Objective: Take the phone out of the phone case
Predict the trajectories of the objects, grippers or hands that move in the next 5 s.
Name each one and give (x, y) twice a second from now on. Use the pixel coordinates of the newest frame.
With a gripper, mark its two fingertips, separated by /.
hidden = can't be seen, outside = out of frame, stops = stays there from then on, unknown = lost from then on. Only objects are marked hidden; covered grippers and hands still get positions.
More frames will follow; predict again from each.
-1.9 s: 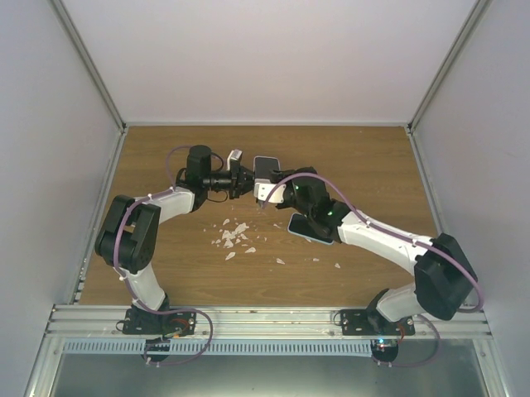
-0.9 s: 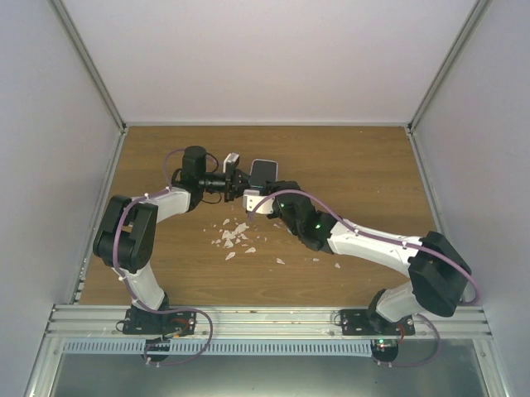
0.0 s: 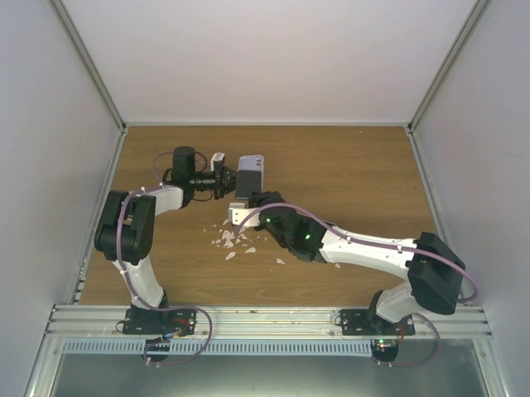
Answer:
lavender phone case: (250, 174) (241, 161) (235, 154) (236, 157) (245, 171) (251, 175) (257, 175) (258, 180) (259, 182) stops
black phone: (248, 189) (240, 196) (251, 178) (269, 168) (284, 176) (286, 181) stops
robot's left gripper: (247, 180)/(247, 179) (237, 167)/(237, 166) (231, 160)/(231, 159) (229, 161)/(229, 160) (239, 179)/(240, 178) (250, 180)/(251, 179) (254, 182)/(255, 182) (254, 187)/(255, 186) (256, 189)/(257, 188) (256, 189)/(257, 189) (257, 192)/(262, 188)
robot's right gripper: (250, 193)/(250, 191) (242, 204)/(242, 202) (255, 168)/(255, 166) (275, 158)/(276, 156) (292, 177)/(293, 175) (287, 187)/(287, 185) (285, 190)/(285, 188) (284, 192)/(284, 179) (287, 200)/(286, 176) (288, 201)/(287, 174) (287, 205)/(286, 177)

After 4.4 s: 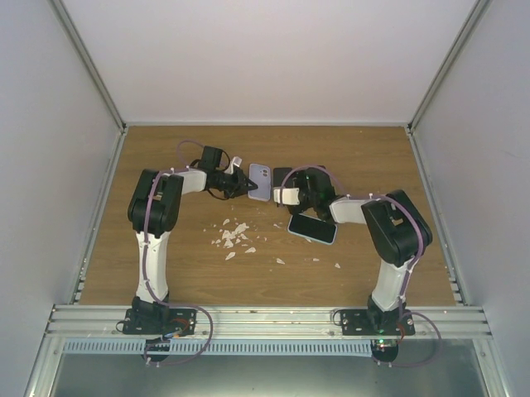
robot's left gripper: (256, 189)/(257, 188) (257, 192)/(261, 189) (248, 190)/(266, 181) (238, 174)/(258, 167) (231, 165)/(252, 163) stops
robot's right gripper: (287, 200)/(286, 174) (287, 206)/(286, 178) (284, 182)/(291, 151) (298, 194)/(311, 164) (309, 228)/(320, 200) (312, 245)/(321, 219) (312, 243)/(319, 219) (313, 239)/(319, 219) (307, 231)/(313, 215) (307, 238)/(316, 214) (307, 236)/(315, 214)

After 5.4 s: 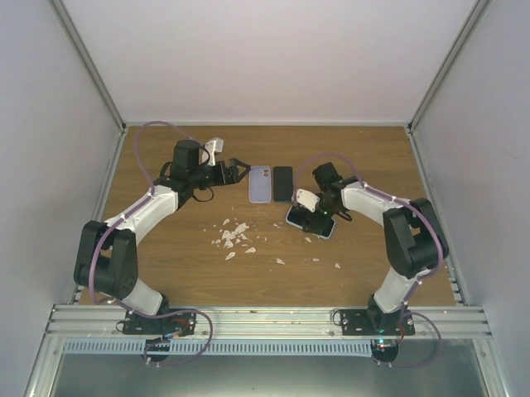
light blue phone case: (311, 222) (300, 195) (287, 183) (280, 179) (278, 178) (268, 183) (260, 188) stops
black phone: (311, 222) (300, 195) (287, 183) (280, 179) (278, 178) (268, 183) (260, 188) stops
robot's left gripper: (229, 171)/(249, 168) (239, 173)/(255, 171) (261, 177)/(272, 176) (270, 178)/(275, 178) (271, 178)/(272, 178) (258, 180)/(259, 181) (252, 187)/(252, 188) (250, 187)/(249, 188) (252, 188)/(252, 190) stops
robot's right gripper: (305, 230)/(314, 212) (293, 203)/(307, 184) (280, 191)/(294, 173) (271, 187)/(287, 168) (269, 190)/(285, 168) (273, 192)/(284, 166) (289, 203)/(295, 178) (290, 208)/(294, 194) (288, 208)/(291, 195) (289, 204)/(291, 197) (289, 202)/(290, 196)

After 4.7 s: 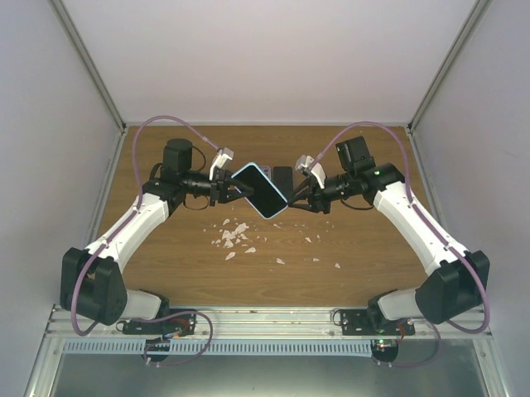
light blue phone case: (260, 191) (260, 189) (262, 190) (263, 193) (268, 196) (272, 199) (270, 191) (266, 163) (263, 146) (266, 149) (268, 150)
black phone: (260, 191) (260, 189) (262, 191) (263, 194) (267, 197) (271, 200) (269, 192) (266, 164) (263, 146) (266, 149) (268, 150)
robot's left gripper: (253, 190)/(253, 191) (254, 188)/(254, 190) (257, 189)/(257, 191) (258, 193)/(257, 194) (262, 196)/(262, 197) (267, 199)/(267, 200) (274, 185)/(272, 193) (240, 143)/(250, 160) (240, 139)/(257, 166) (262, 143)/(276, 177) (270, 148)/(281, 178)
robot's right gripper: (289, 203)/(291, 197) (289, 201)/(291, 195) (291, 199)/(293, 194) (289, 206)/(291, 199) (286, 207)/(287, 200) (281, 210)/(281, 206) (277, 202)/(277, 200) (273, 175)/(273, 174) (267, 159)/(267, 159) stops

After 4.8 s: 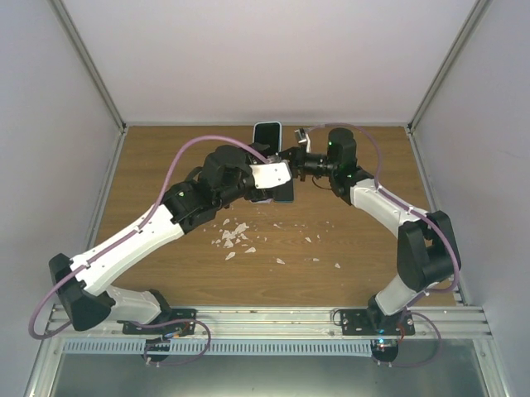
robot's left gripper: (268, 147)/(279, 179) (272, 152)/(282, 178) (268, 154)/(276, 172) (267, 154)/(272, 168) (265, 149)/(271, 166) (259, 146)/(269, 166) (262, 145)/(272, 167) (266, 147)/(271, 165) (269, 154)/(270, 159) (269, 155)/(269, 157) (267, 151)/(268, 153)

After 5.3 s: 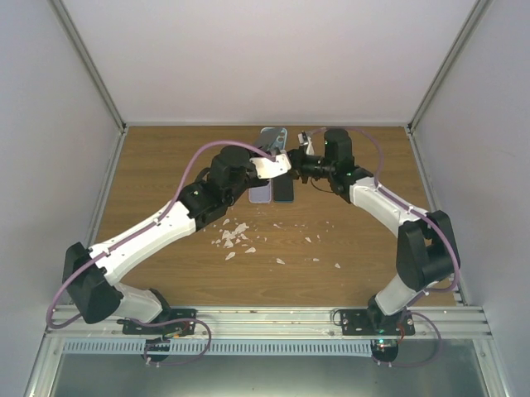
light blue phone case: (271, 153) (276, 152) (281, 151) (256, 161) (241, 171) (234, 174) (232, 178) (231, 180) (229, 183) stops
black phone: (260, 151) (254, 149) (246, 147) (221, 136) (210, 134) stops
robot's left gripper: (266, 147)/(267, 149) (263, 148)/(264, 150) (248, 142)/(249, 143) (221, 130)/(222, 131) (213, 128)/(215, 130) stops
robot's right gripper: (271, 161)/(272, 163) (275, 160)/(275, 161) (283, 162)/(284, 162) (258, 172)/(259, 172) (244, 179)/(245, 180) (236, 182)/(238, 183) (234, 183)/(236, 184) (231, 184)/(236, 188) (227, 186)/(236, 192) (230, 184)/(240, 190) (231, 175)/(243, 183)

